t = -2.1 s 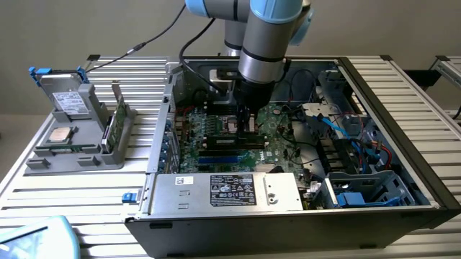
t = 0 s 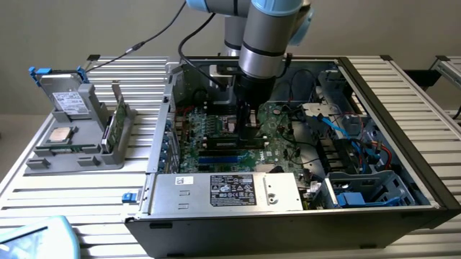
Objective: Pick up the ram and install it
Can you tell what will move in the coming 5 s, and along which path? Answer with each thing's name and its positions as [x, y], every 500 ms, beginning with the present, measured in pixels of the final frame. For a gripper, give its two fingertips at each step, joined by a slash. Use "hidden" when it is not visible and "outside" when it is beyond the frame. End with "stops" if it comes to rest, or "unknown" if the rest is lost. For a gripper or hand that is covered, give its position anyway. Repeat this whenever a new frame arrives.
gripper: [238, 133]/[240, 144] [238, 131]/[240, 142] [239, 133]/[240, 138] [239, 136]/[239, 136] [239, 136]/[239, 136] [239, 136]/[239, 136] [239, 136]/[239, 136] [243, 135]/[243, 136] [247, 135]/[247, 135] [251, 135]/[251, 135] [252, 136]/[252, 136]

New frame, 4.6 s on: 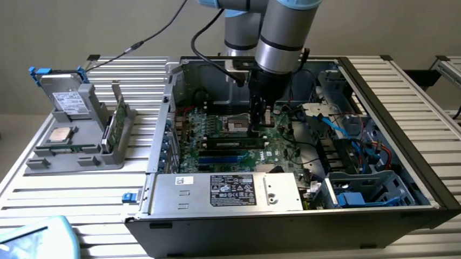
gripper: [252, 135]/[252, 135] [252, 136]/[252, 136] [252, 137]/[252, 137] [252, 138]/[252, 138] [251, 139]/[251, 139] [251, 137]/[251, 137] [246, 137]/[246, 137] [241, 137]/[241, 137] [236, 136]/[236, 136] [233, 136]/[233, 137] [232, 138]/[232, 138]

